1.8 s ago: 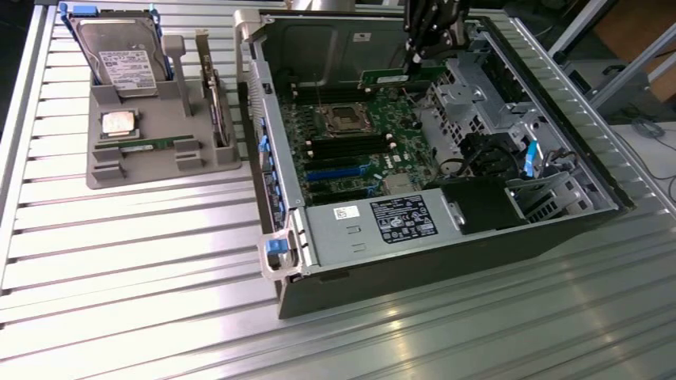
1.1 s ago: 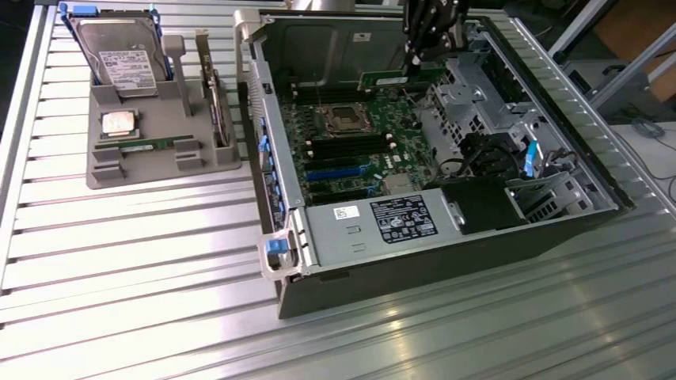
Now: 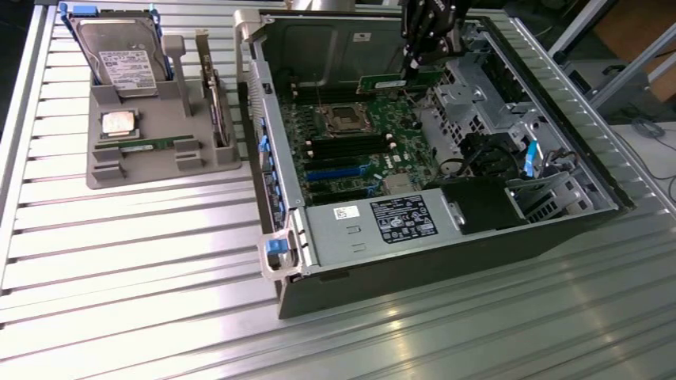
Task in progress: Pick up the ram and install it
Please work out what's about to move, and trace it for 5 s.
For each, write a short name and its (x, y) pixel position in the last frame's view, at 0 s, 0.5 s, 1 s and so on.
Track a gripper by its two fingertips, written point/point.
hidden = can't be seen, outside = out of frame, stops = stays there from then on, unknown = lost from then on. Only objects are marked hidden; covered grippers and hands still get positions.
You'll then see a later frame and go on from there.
green RAM stick: (399, 82) (399, 84) (398, 85) (397, 87) (397, 89) (396, 89) (396, 91) (395, 92) stops
black robot gripper: (406, 82)/(402, 77) (405, 84)/(402, 79) (404, 85)/(401, 80) (404, 87)/(400, 81) (404, 88)/(400, 82) (403, 89)/(400, 84) (402, 91)/(399, 85) (401, 92)/(398, 87) stops

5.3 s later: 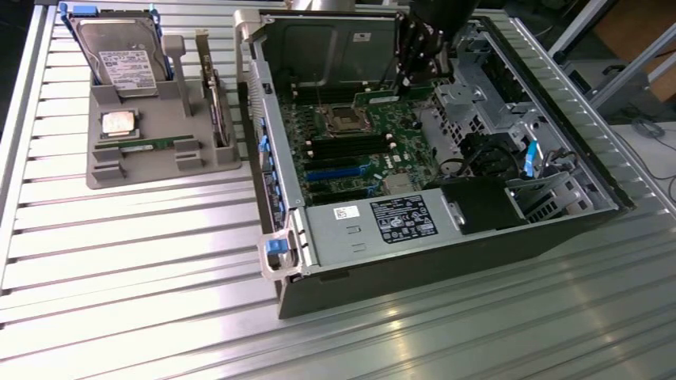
green RAM stick: (393, 97) (392, 99) (392, 100) (391, 101) (390, 103) (390, 104) (389, 106) (388, 107) (387, 108) (387, 110) (382, 112)
black robot gripper: (399, 97)/(396, 92) (399, 99)/(395, 93) (398, 100)/(395, 95) (398, 101)/(394, 96) (397, 103)/(394, 98) (396, 104)/(393, 99) (395, 106)/(392, 100) (394, 107)/(391, 102) (394, 108)/(390, 103) (393, 110)/(390, 104) (389, 112)/(386, 107)

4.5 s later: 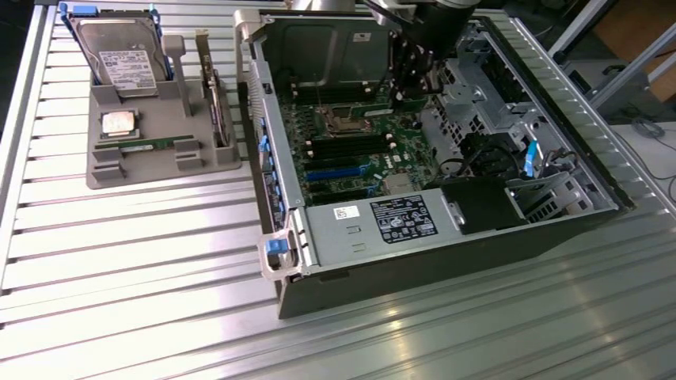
green RAM stick: (387, 110) (382, 112) (378, 115) (374, 117) (370, 119) (367, 123) (365, 127) (363, 131) (361, 134) (359, 136) (356, 138)
black robot gripper: (393, 110)/(390, 104) (389, 112)/(386, 107) (385, 114)/(382, 109) (380, 116)/(378, 111) (376, 118)/(374, 113) (373, 122)/(371, 117) (371, 126)/(369, 121) (368, 130)/(366, 124) (366, 133)/(364, 127) (364, 135)/(362, 129) (361, 137)/(359, 132)

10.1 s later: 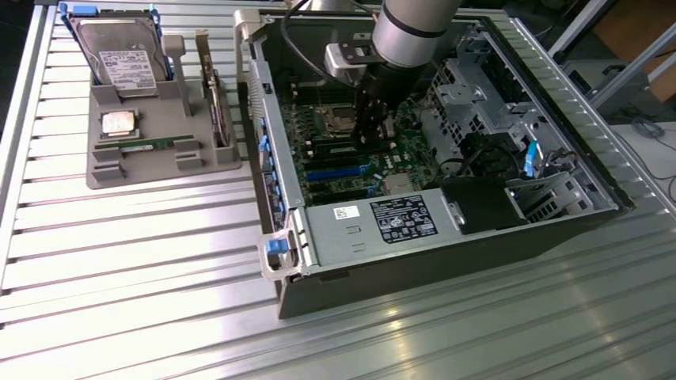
black robot gripper: (358, 150)/(355, 140) (367, 144)/(365, 137) (380, 140)/(378, 135) (398, 138)/(395, 133) (409, 133)/(406, 128) (417, 125)/(414, 119) (420, 119)/(417, 114) (416, 119)/(413, 114) (403, 124)/(400, 119) (398, 129)/(395, 124) (393, 135)/(390, 130)

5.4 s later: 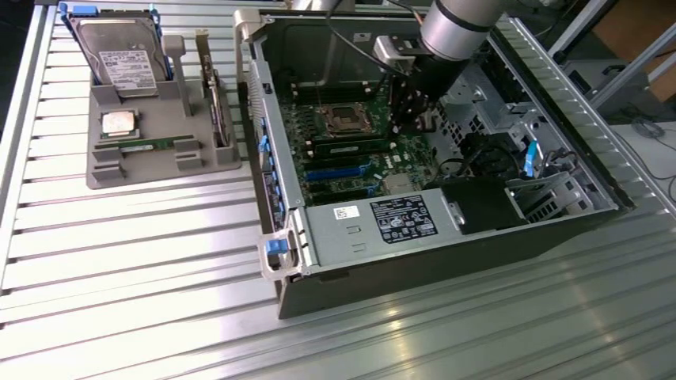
black robot gripper: (389, 140)/(387, 136) (388, 142)/(386, 138) (375, 141)/(373, 137) (355, 142)/(353, 137) (330, 145)/(328, 139) (325, 145)/(324, 140) (323, 147)/(322, 143) (329, 148)/(327, 143) (345, 145)/(343, 140) (369, 143)/(367, 138) (384, 141)/(382, 136)

